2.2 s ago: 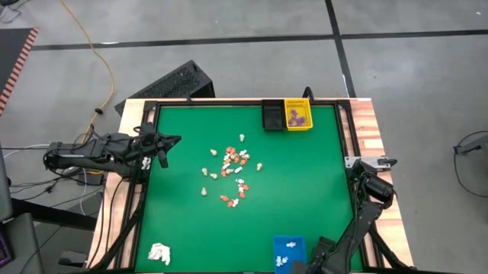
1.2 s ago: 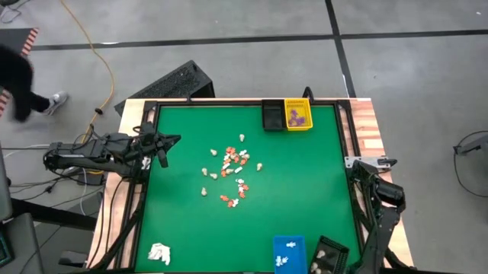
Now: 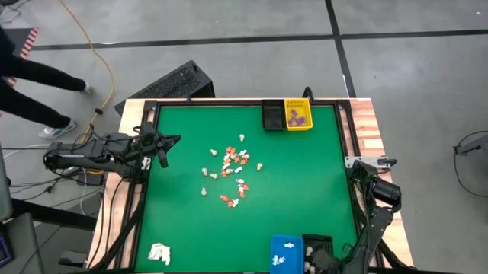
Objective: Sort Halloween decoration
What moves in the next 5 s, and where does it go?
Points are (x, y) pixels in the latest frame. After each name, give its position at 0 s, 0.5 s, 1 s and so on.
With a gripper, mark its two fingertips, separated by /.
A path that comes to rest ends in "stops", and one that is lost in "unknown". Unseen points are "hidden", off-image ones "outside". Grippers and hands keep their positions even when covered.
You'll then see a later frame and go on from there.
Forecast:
blue basket: (287, 255) (287, 255) (286, 255) (286, 255) (284, 255) (278, 259) (272, 264) stops
black mesh basket: (318, 256) (317, 255) (317, 255) (317, 255) (315, 254) (308, 251) (299, 250) stops
robot's right gripper: (339, 270)/(339, 270) (332, 252)/(332, 252) outside outside outside outside (310, 272)/(310, 272) outside outside (272, 252)/(272, 252) (275, 238)/(275, 238)

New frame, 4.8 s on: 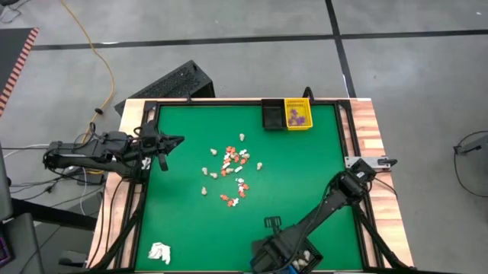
blue basket: (272, 264) (272, 264) (272, 264) (273, 263) (275, 259) (276, 253) stops
robot's right gripper: (274, 244)/(274, 244) (271, 242)/(271, 242) (271, 259)/(271, 259) (274, 255)/(274, 255) (280, 242)/(280, 242) (282, 232)/(282, 232) (275, 229)/(275, 229) (255, 188)/(255, 188) (261, 159)/(262, 157) (254, 164)/(258, 152) (255, 169)/(260, 159)

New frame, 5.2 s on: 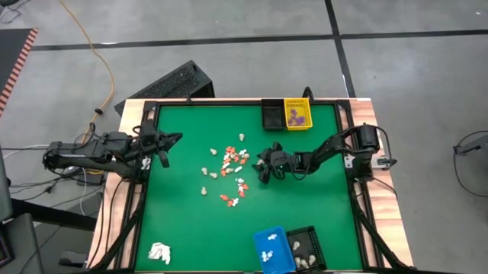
small beige skull: (259, 164) (259, 163) (260, 166) (271, 193) (289, 234) (300, 250) (302, 251) (304, 252) stops
robot's right gripper: (257, 169)/(261, 160) (259, 165)/(260, 163) (257, 160)/(258, 157) (268, 196)/(268, 193) (287, 240)/(287, 237) (294, 256)/(294, 253) (296, 256)/(297, 251) (286, 239)/(285, 232) (260, 151)/(265, 145) (240, 144)/(246, 138) (236, 136)/(244, 131)

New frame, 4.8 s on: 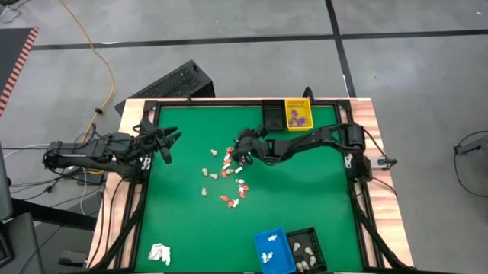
robot's right gripper: (234, 139)/(242, 132) (238, 135)/(246, 130) (236, 138)/(244, 134) (240, 140)/(245, 138) (240, 141)/(242, 140) (238, 157)/(239, 155) (281, 225)/(282, 224) (300, 253)/(301, 251) (302, 254)/(307, 247) (261, 207)/(264, 198) (244, 167)/(245, 158)

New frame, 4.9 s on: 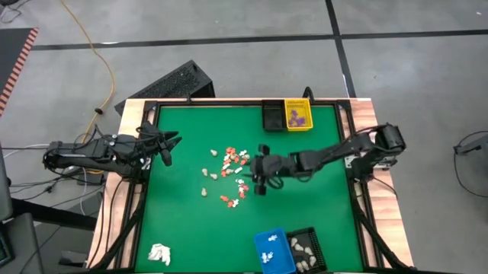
small beige skull: (246, 157) (246, 156) (247, 155) (247, 155) (256, 166) (274, 194) (295, 231) (299, 241) (303, 251) (305, 255) (305, 255)
robot's right gripper: (242, 175)/(244, 166) (244, 159)/(246, 151) (245, 157)/(247, 149) (246, 155)/(247, 152) (247, 156)/(247, 154) (273, 198)/(273, 196) (303, 244)/(303, 242) (304, 251)/(306, 248) (300, 249)/(302, 244) (266, 194)/(268, 187) (246, 169)/(246, 162)

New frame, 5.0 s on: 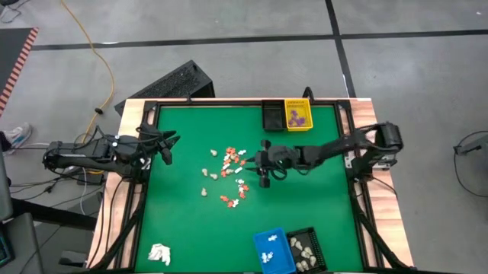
small orange pumpkin: (243, 162) (243, 162) (242, 161) (242, 160) (252, 138) (267, 121) hidden hidden (273, 122) stops
robot's right gripper: (246, 169)/(246, 162) (244, 163)/(243, 157) (243, 166)/(242, 160) (243, 163)/(243, 162) (248, 145)/(248, 144) (270, 107)/(271, 106) (272, 110)/(275, 107) (253, 119)/(257, 114) (219, 140)/(222, 134) (208, 152)/(210, 145) (212, 153)/(215, 147)

